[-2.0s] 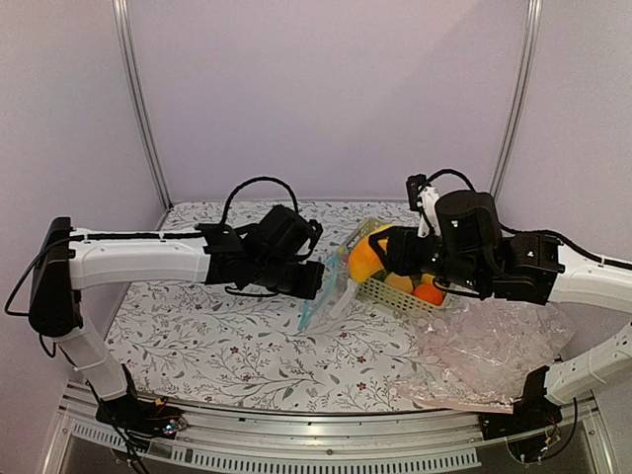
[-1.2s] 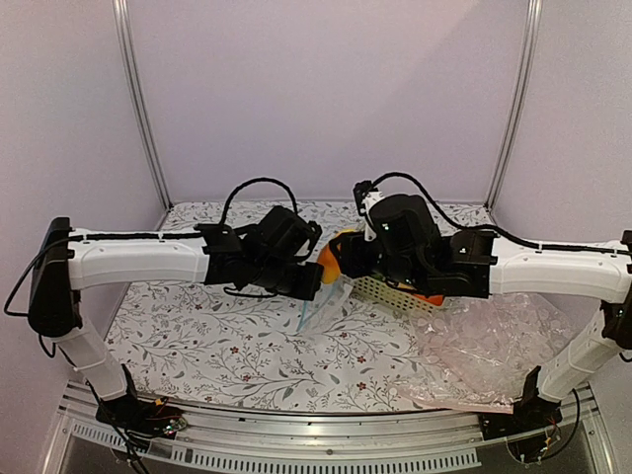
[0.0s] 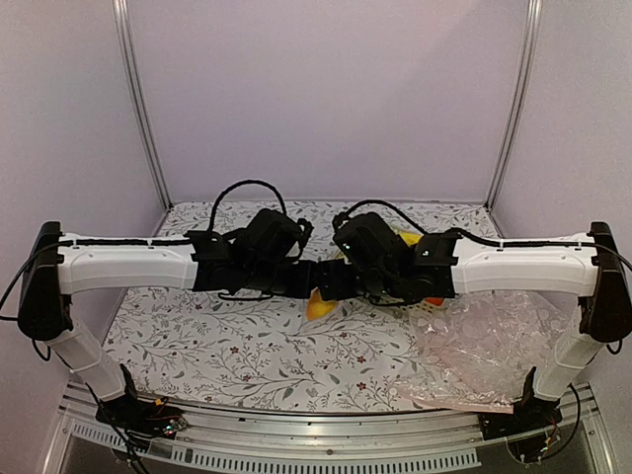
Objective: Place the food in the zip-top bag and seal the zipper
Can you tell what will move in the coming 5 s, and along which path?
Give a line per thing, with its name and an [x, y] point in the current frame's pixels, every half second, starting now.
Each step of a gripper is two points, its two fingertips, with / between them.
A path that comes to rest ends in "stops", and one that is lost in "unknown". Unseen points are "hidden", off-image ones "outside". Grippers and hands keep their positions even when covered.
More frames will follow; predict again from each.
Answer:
orange-yellow mango: [323, 299] [323, 303] [325, 304] [322, 308] [314, 310] [310, 310] [311, 308] [315, 309] [313, 308] [318, 312] [318, 317]
robot's left gripper: [316, 283]/[316, 283] [316, 286]/[316, 286] [318, 286]/[318, 286] [321, 285]/[321, 285] [323, 286]/[323, 286] [301, 289]/[301, 289] [306, 288]/[306, 288] [309, 288]/[309, 288] [308, 288]/[309, 289] [286, 308]/[314, 314] [289, 301]/[313, 303]
robot's right gripper: [315, 280]/[347, 274] [332, 262]/[360, 258] [324, 290]/[339, 287] [324, 299]/[335, 296] [324, 303]/[336, 300] [339, 275]/[359, 271] [336, 278]/[367, 274] [324, 268]/[349, 266] [325, 287]/[332, 286] [327, 281]/[327, 281] [326, 287]/[326, 287]

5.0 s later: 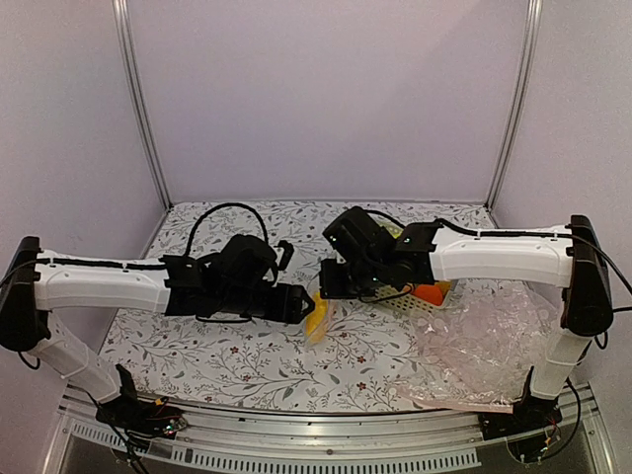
clear zip-top bag with blue zipper: [319, 308] [318, 310] [313, 303] [315, 309] [315, 314] [315, 315] [308, 313] [298, 308] [289, 304] stops
orange-yellow mango: [318, 317] [316, 319] [314, 310] [317, 318] [317, 325] [316, 326] [310, 323] [297, 319] [285, 314] stops
robot's left gripper: [287, 303]/[312, 306] [301, 292]/[312, 294] [289, 292]/[290, 292] [278, 293]/[290, 295] [294, 290]/[303, 293] [290, 293]/[300, 296] [294, 298]/[294, 298] [281, 292]/[281, 292] [278, 292]/[278, 292] stops
robot's right gripper: [325, 286]/[326, 286] [325, 289]/[325, 289] [337, 286]/[337, 286] [340, 287]/[340, 287] [328, 294]/[328, 294] [328, 294]/[328, 294] [323, 294]/[334, 291] [361, 246]/[388, 246] [421, 262]/[451, 261] [424, 274]/[451, 269] [423, 276]/[445, 272]

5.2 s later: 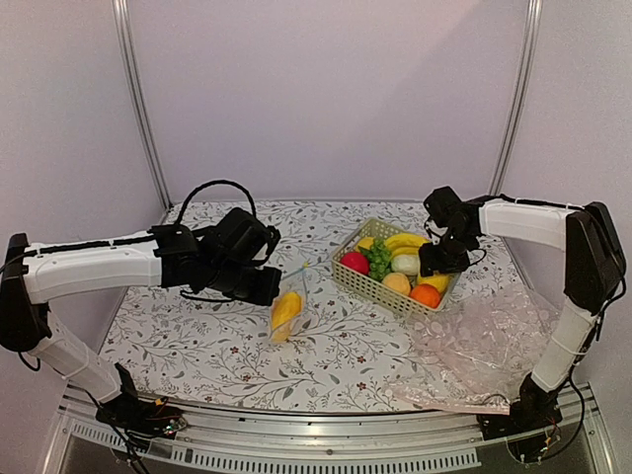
clear zip-top bag with blue zipper: [288, 304] [292, 304] [305, 300] [313, 310] [313, 308] [313, 306] [322, 300] [319, 294] [316, 297] stops
orange-yellow mango: [285, 316] [289, 315] [302, 311] [309, 322] [310, 321] [310, 320] [321, 315] [317, 306] [310, 312] stops
round yellow fruit: [433, 279] [435, 240] [396, 242] [325, 283] [324, 290] [325, 296] [331, 292] [327, 276] [321, 291] [321, 294] [320, 296]
robot's left gripper: [276, 292]/[276, 292] [280, 290]/[280, 290] [293, 286]/[293, 286] [302, 297]/[302, 297] [301, 297]/[301, 297] [307, 295]/[307, 295] [315, 294]/[315, 294] [319, 292]/[319, 292] [305, 287]/[305, 287] stops
robot's right gripper: [424, 272]/[445, 269] [429, 231]/[451, 232] [395, 233]/[412, 235] [322, 276]/[339, 276] [314, 285]/[333, 286] [320, 290]/[342, 288] [323, 281]/[346, 278] [316, 271]/[340, 270] [315, 274]/[349, 270] [335, 278]/[367, 275] [340, 289]/[360, 289]

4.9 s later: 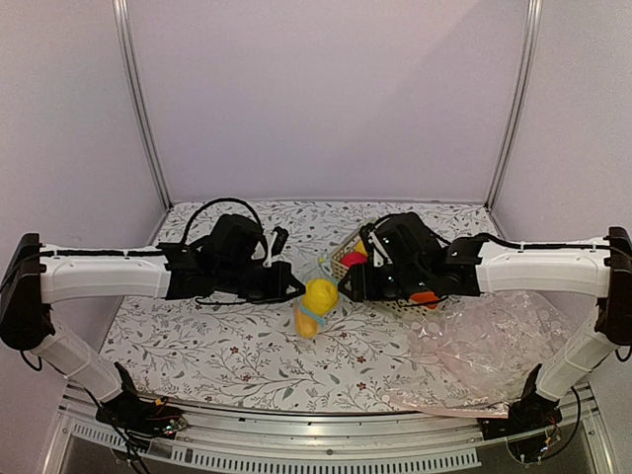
clear zip-top bag with blue zipper: [315, 300] [314, 302] [308, 304] [304, 302] [304, 299] [301, 301] [295, 302] [294, 303] [293, 299] stops
orange-yellow mango: [307, 316] [303, 318] [295, 319] [293, 318] [294, 315] [289, 315] [277, 314] [282, 316] stops
round yellow fruit: [320, 296] [318, 298] [313, 301] [308, 299] [306, 295] [305, 297] [301, 299] [297, 301] [296, 296] stops
robot's left gripper: [303, 290]/[303, 290] [303, 290]/[303, 290] [303, 295]/[303, 295] [291, 287]/[291, 287] [290, 288]/[290, 288] [291, 288]/[291, 288] [291, 289]/[291, 289] [280, 287]/[280, 287] stops
robot's right gripper: [340, 287]/[362, 287] [339, 300]/[352, 301] [335, 299]/[335, 299] [341, 291]/[352, 293] [330, 295]/[344, 297] [326, 300]/[336, 302] [318, 304]/[326, 305] [317, 307]/[324, 310] [309, 305]/[321, 310] [319, 297]/[328, 300] [320, 294]/[328, 294]

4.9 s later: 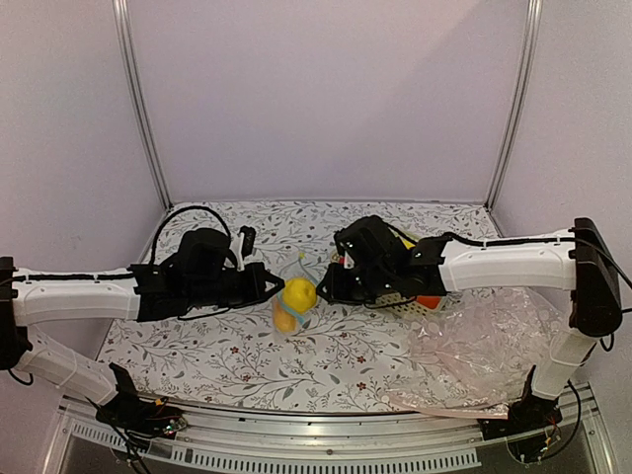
clear zip-top bag with blue zipper: [296, 297] [294, 298] [296, 301] [308, 311] [312, 309] [315, 304] [322, 304] [327, 307] [322, 309] [315, 311] [318, 313]
orange-yellow mango: [284, 312] [280, 311] [280, 311] [300, 329] [308, 329] [315, 325] [331, 320] [338, 323] [330, 326] [317, 328] [327, 330]
round yellow fruit: [298, 295] [300, 295] [302, 298] [308, 312] [311, 310] [314, 306] [319, 302] [324, 304] [316, 306] [309, 309] [312, 312]
robot's left gripper: [282, 283]/[282, 283] [285, 282]/[285, 282] [288, 281]/[288, 281] [267, 289]/[297, 290] [282, 308]/[316, 314] [280, 313]/[310, 317] [290, 308]/[317, 312] [290, 302]/[322, 307] [282, 297]/[315, 298] [276, 313]/[304, 314] [284, 318]/[306, 317]
robot's right gripper: [319, 290]/[328, 292] [321, 297]/[329, 297] [318, 296]/[318, 296] [329, 310]/[330, 310] [329, 303]/[329, 303] [327, 305]/[328, 305] [321, 309]/[321, 309] stops

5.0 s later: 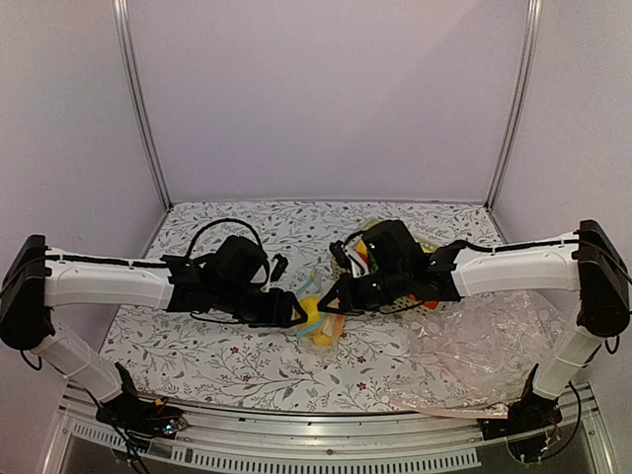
clear zip-top bag with blue zipper: [318, 313] [323, 314] [329, 314] [334, 311] [337, 307] [341, 304] [324, 304] [329, 314] [326, 315] [324, 312] [325, 299]
orange-yellow mango: [328, 330] [334, 330] [343, 329] [350, 322] [355, 317] [356, 320] [330, 319] [341, 329] [334, 328] [326, 324] [315, 303]
round yellow fruit: [312, 312] [316, 313] [322, 314] [326, 309] [331, 302] [335, 298] [320, 304] [323, 312] [321, 312] [321, 311] [329, 305]
robot's left gripper: [284, 319]/[306, 318] [288, 322]/[309, 321] [294, 329]/[310, 327] [302, 326]/[318, 325] [310, 317]/[325, 315] [312, 311]/[326, 307] [275, 302]/[303, 295] [283, 314]/[303, 309] [298, 308]/[307, 306] [303, 299]/[303, 299] [320, 296]/[320, 296]
robot's right gripper: [320, 307]/[320, 307] [327, 307]/[327, 307] [330, 307]/[330, 308] [326, 306]/[326, 306] [323, 306]/[323, 306] [326, 305]/[327, 305] [334, 298]/[334, 298] [333, 305]/[333, 305] [332, 306]/[332, 307] [339, 306]/[340, 306] [346, 302]/[346, 302]

